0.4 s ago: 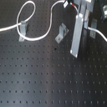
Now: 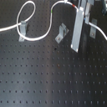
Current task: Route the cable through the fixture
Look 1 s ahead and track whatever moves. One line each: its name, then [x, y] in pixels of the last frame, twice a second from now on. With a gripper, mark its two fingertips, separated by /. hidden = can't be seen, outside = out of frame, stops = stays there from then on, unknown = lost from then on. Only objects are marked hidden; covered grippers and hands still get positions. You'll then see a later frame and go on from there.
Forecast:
robot gripper: [87, 24]/[86, 22] [89, 13]/[88, 11] [88, 13]/[87, 11]

